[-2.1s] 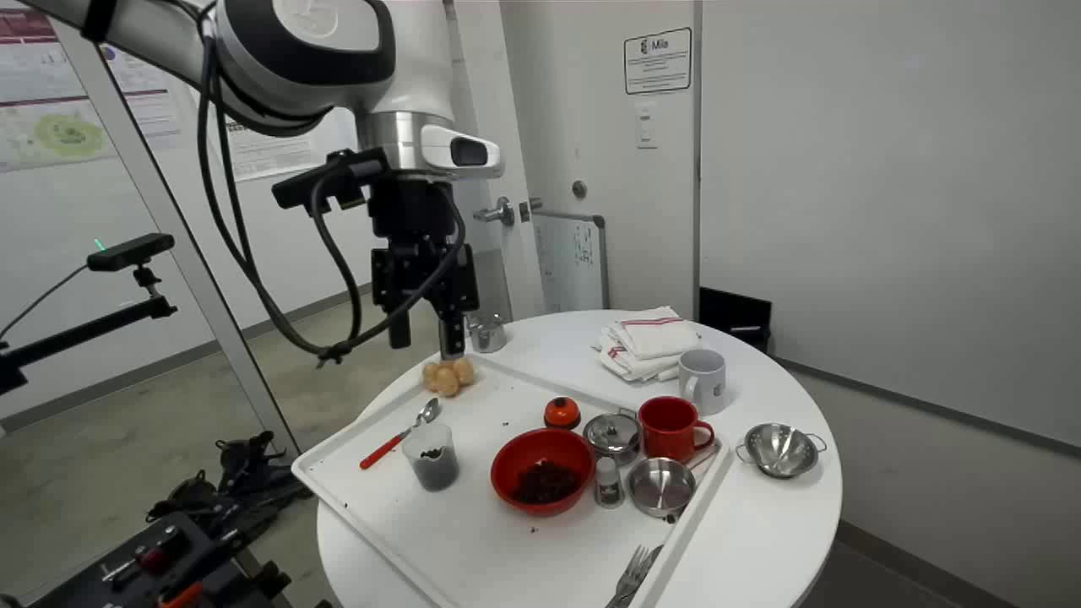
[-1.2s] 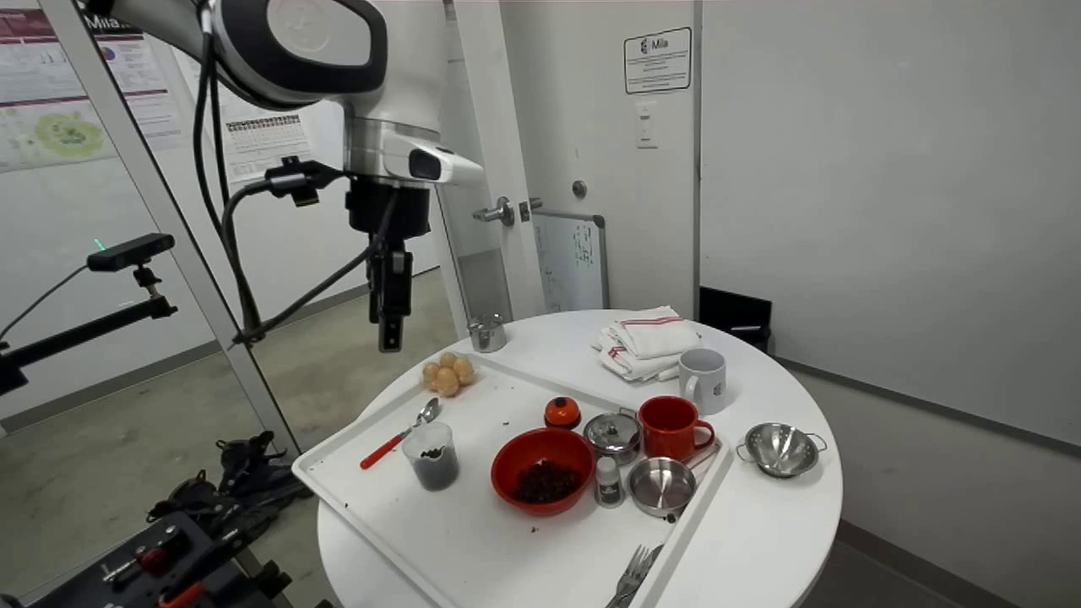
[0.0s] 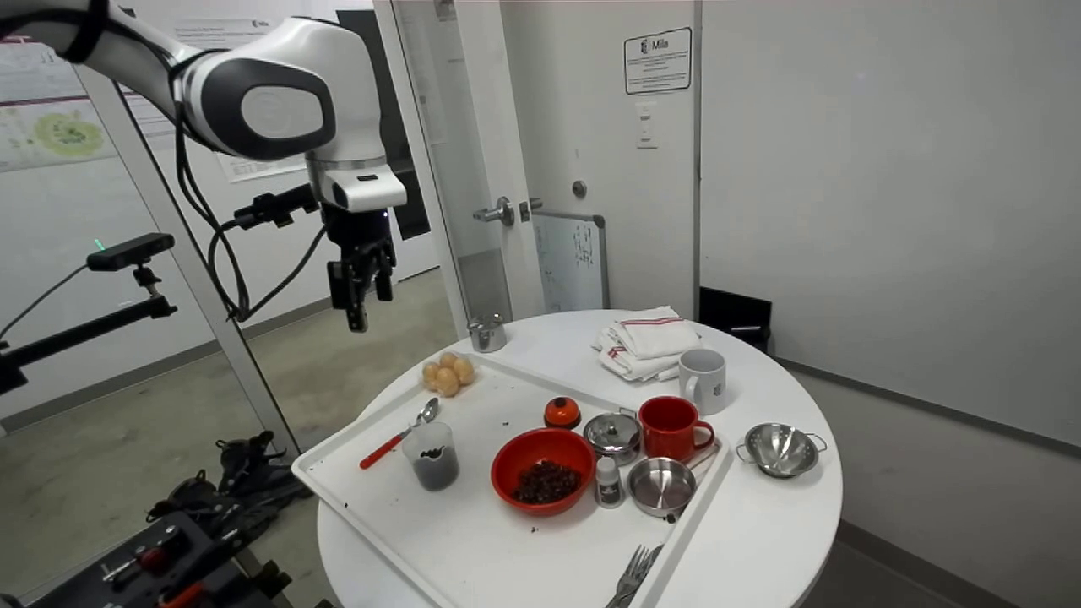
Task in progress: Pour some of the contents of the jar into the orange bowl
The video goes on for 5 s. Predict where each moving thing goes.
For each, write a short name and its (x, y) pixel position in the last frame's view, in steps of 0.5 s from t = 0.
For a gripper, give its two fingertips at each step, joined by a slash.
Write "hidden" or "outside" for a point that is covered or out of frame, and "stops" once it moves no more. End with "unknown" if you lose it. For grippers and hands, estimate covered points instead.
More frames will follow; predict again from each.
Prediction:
gripper: (364, 331)/(388, 302) (368, 351)/(407, 322) (348, 375)/(392, 349) (352, 386)/(398, 361) (365, 410)/(414, 389) (367, 419)/(414, 402) (379, 422)/(426, 409) (398, 426)/(446, 415) (403, 433)/(433, 427) (413, 432)/(427, 429) (417, 418)/(430, 414)

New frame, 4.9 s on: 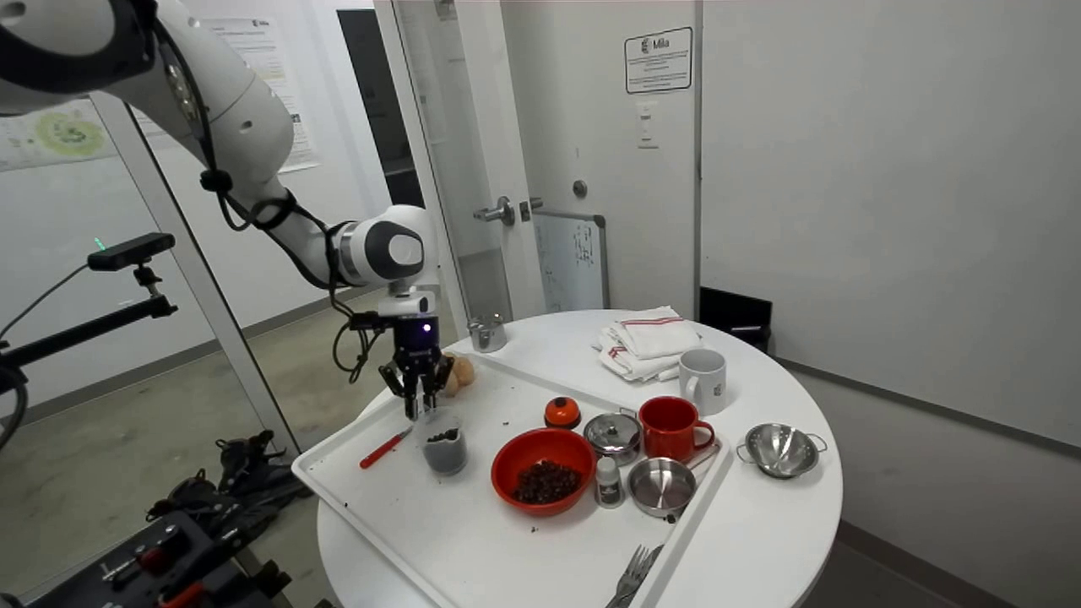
translucent plastic jar with dark contents: (443, 443) (449, 421) (451, 400) (451, 410) (473, 402) (490, 375) (508, 381) (506, 385) (501, 383) (497, 382) (486, 386)
gripper: (417, 420)/(430, 416) (422, 401)/(434, 397) (422, 379)/(432, 377) (423, 386)/(436, 383) (452, 376)/(466, 374) (473, 348)/(488, 347) (491, 352)/(506, 349) (485, 359)/(501, 354) (477, 352)/(493, 346) (467, 346)/(483, 339) (474, 353)/(490, 345)

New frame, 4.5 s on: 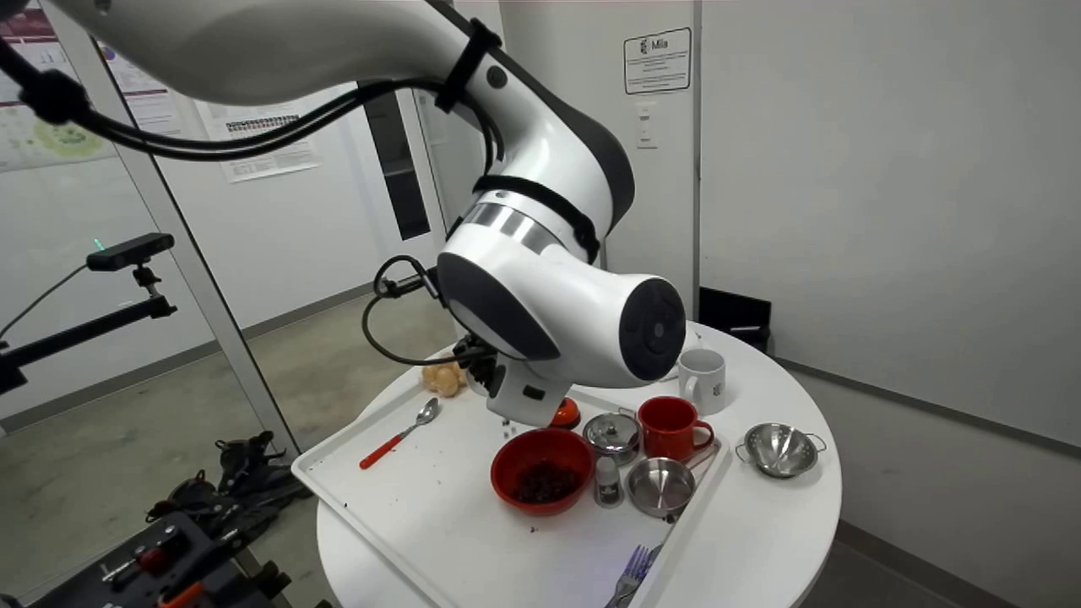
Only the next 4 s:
translucent plastic jar with dark contents: (498, 382) (487, 386) (475, 390) (463, 394) (447, 404) (445, 415) (445, 423) (444, 429) (443, 436)
gripper: (468, 346)/(484, 338) (473, 352)/(489, 344) (464, 359)/(477, 350) (436, 375)/(448, 368) (420, 385)/(432, 380) (416, 392)/(429, 389) (417, 407)/(430, 406) (412, 415)/(423, 413) (418, 418)/(429, 415)

